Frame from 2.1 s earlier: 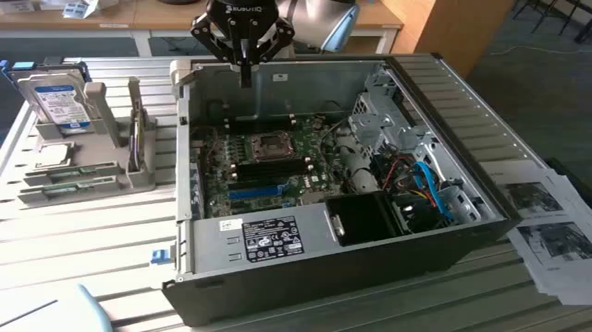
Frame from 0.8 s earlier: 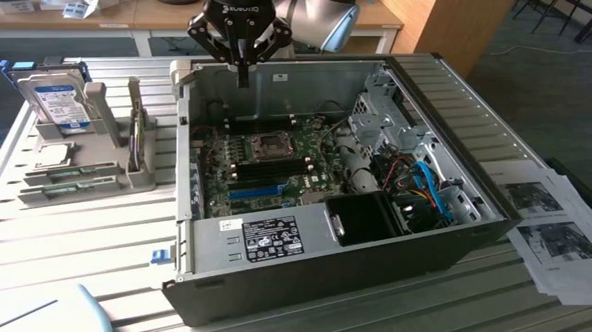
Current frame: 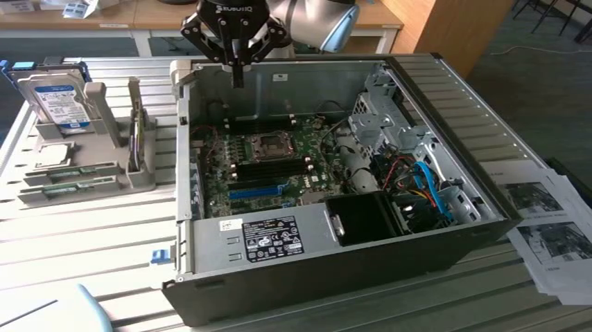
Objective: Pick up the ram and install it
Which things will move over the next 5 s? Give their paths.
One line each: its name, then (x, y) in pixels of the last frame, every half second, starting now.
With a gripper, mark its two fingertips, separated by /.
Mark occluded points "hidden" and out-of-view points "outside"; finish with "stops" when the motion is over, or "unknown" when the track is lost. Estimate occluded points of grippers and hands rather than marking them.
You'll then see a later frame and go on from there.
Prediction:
black Robotiq gripper: (236, 88)/(241, 88) (232, 88)/(238, 88) (228, 88)/(234, 88) (224, 88)/(230, 88) (220, 89)/(225, 89) (215, 89)/(220, 89) (209, 89)/(214, 89) (203, 89)/(208, 89) (197, 89)/(202, 89) (190, 90)/(195, 90) (183, 90)/(188, 90)

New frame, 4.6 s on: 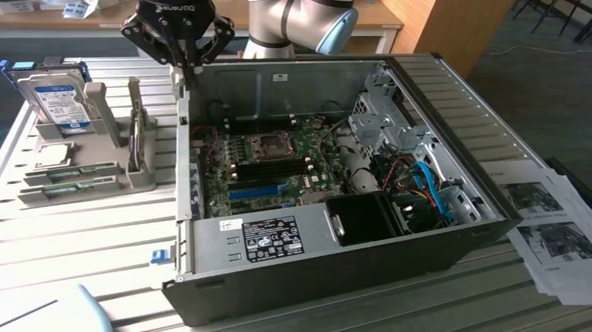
black Robotiq gripper: (189, 90)/(194, 90) (181, 90)/(187, 90) (174, 91)/(180, 91) (167, 91)/(173, 91) (161, 92)/(166, 92) (154, 92)/(160, 92) (146, 92)/(152, 92) (138, 92)/(144, 92) (130, 93)/(135, 93) (121, 93)/(126, 93) (112, 93)/(118, 93)

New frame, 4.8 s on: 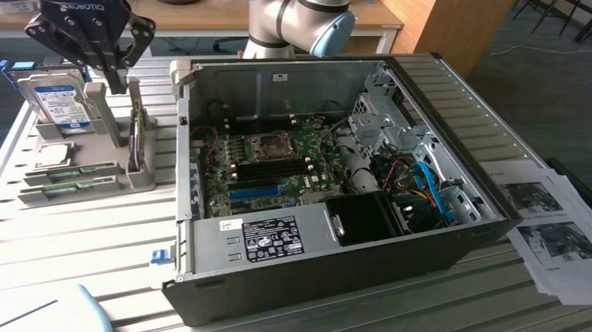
black Robotiq gripper: (116, 93)/(121, 93) (107, 94)/(112, 94) (98, 94)/(104, 94) (89, 94)/(95, 94) (81, 95)/(86, 95) (72, 95)/(78, 95) (64, 96)/(69, 96) (55, 96)/(60, 96) (45, 96)/(51, 96) (36, 97)/(42, 97) (27, 97)/(32, 97)

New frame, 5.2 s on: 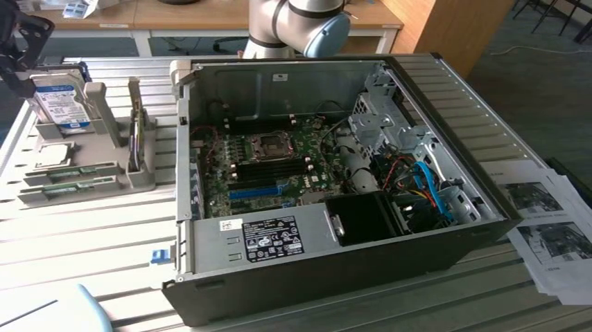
black Robotiq gripper: (23, 97)/(29, 97) (14, 97)/(19, 97) (7, 98)/(13, 98) (5, 98)/(11, 98) (3, 98)/(9, 98) (1, 98)/(6, 98) (2, 97)/(7, 97) (6, 92)/(11, 92) (9, 88)/(14, 88) (12, 85)/(18, 85) (14, 83)/(20, 83)

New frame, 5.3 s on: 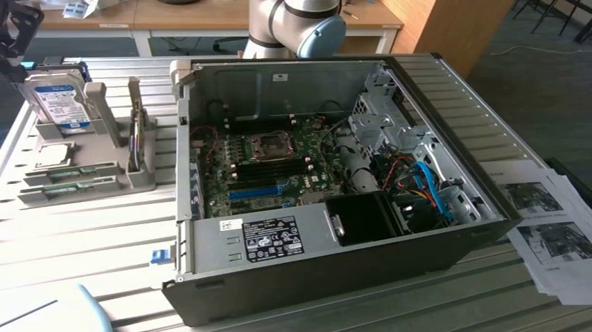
black Robotiq gripper: (16, 82)/(21, 82) (17, 81)/(23, 81) (18, 80)/(23, 80) (18, 80)/(23, 80) (18, 82)/(24, 82) (20, 85)/(26, 85) (23, 88)/(28, 88) (25, 91)/(30, 91) (26, 94)/(32, 94) (28, 97)/(34, 97) (30, 100)/(35, 100)

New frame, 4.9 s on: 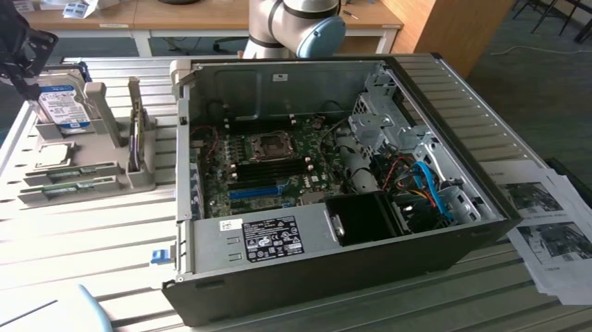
black Robotiq gripper: (30, 100)/(35, 100) (31, 103)/(37, 103) (32, 106)/(38, 106) (33, 107)/(39, 107) stops

